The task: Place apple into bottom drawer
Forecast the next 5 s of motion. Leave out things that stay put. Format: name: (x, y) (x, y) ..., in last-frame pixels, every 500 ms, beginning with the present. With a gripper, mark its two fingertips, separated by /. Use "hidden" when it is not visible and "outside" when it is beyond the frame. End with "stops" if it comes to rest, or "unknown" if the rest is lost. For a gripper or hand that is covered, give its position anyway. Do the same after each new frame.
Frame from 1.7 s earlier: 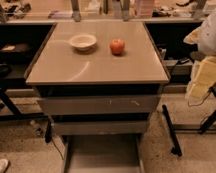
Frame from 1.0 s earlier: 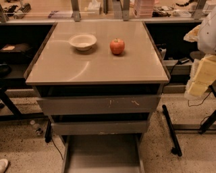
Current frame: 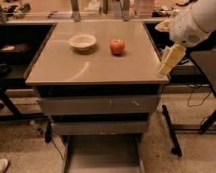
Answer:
robot gripper: (159, 76)/(156, 28) (152, 73)/(149, 30) (145, 69)/(147, 31) (138, 66)/(146, 32) (132, 62)/(144, 35) (125, 58)/(141, 36) (120, 56)/(137, 35) (116, 55)/(133, 34) (113, 54)/(129, 33) (112, 52)/(126, 34) (112, 50)/(121, 37)

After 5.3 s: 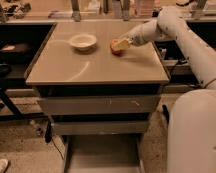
red apple: (117, 47) (117, 47) (117, 47) (123, 51) (129, 55) (135, 64) (144, 83) (145, 102) (142, 115) (137, 125) (134, 137)
robot gripper: (113, 48)/(119, 39) (113, 48)/(119, 39) (113, 48)/(119, 39) (119, 53)/(125, 42) (125, 59)/(131, 45) (132, 70)/(138, 53) (140, 91)/(146, 71) (140, 109)/(147, 91) (138, 122)/(144, 104) (133, 131)/(139, 115) (129, 143)/(136, 127)

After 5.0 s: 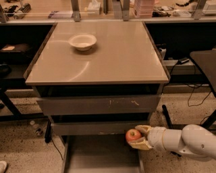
red apple: (134, 137) (132, 143) (130, 145) (128, 147) (126, 149) (124, 149) (120, 150) (116, 151) (113, 152) stops
robot gripper: (129, 143)/(136, 127) (128, 149)/(134, 134) (127, 151)/(133, 137) (124, 153)/(130, 140) (122, 154)/(128, 142) (120, 154)/(126, 143) (117, 155)/(123, 144) (113, 155)/(118, 145) (110, 156)/(115, 145) stops

